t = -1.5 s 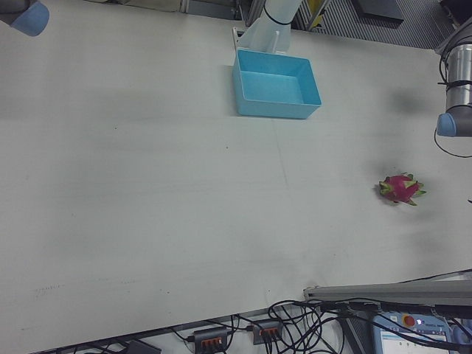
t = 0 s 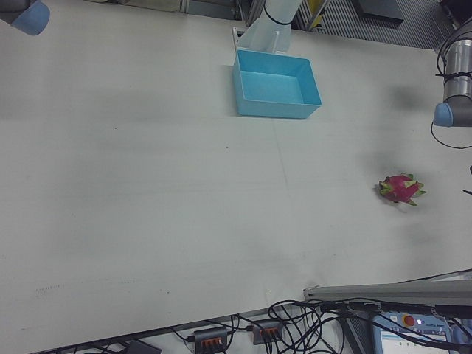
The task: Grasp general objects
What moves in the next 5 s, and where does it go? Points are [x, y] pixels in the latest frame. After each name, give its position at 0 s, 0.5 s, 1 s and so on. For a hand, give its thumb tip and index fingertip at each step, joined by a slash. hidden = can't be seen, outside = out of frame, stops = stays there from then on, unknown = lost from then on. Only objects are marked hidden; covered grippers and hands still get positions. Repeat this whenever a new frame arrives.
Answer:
pink dragon fruit: [400, 189] [400, 189] [400, 189] [400, 189] [400, 189] [400, 189] [400, 189] [400, 188] [401, 187] [388, 175] [365, 156]
white five-fingered robot hand: outside outside [471, 159]/[467, 177] [453, 160]/[449, 180] [434, 161]/[429, 184] [417, 163]/[412, 186] [406, 164]/[400, 187] [398, 169]/[390, 189] [397, 170]/[389, 186] [382, 159]/[374, 171] [358, 141]/[348, 148]

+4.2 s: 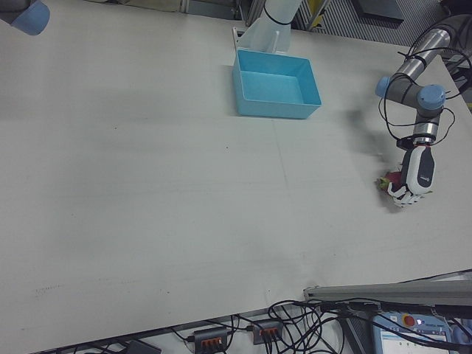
pink dragon fruit: [401, 186] [378, 167] [356, 148] [329, 125] [295, 95] [285, 80] [277, 70] [274, 74] [271, 77] stops
white five-fingered robot hand: [397, 170]/[389, 185] [372, 152]/[363, 162] [348, 133]/[337, 138] [321, 109]/[310, 111] [293, 74]/[281, 76] [286, 59]/[275, 57] [285, 51]/[274, 45] [293, 59]/[283, 52] [302, 66]/[293, 58] [321, 87]/[312, 81] [357, 131]/[347, 133]

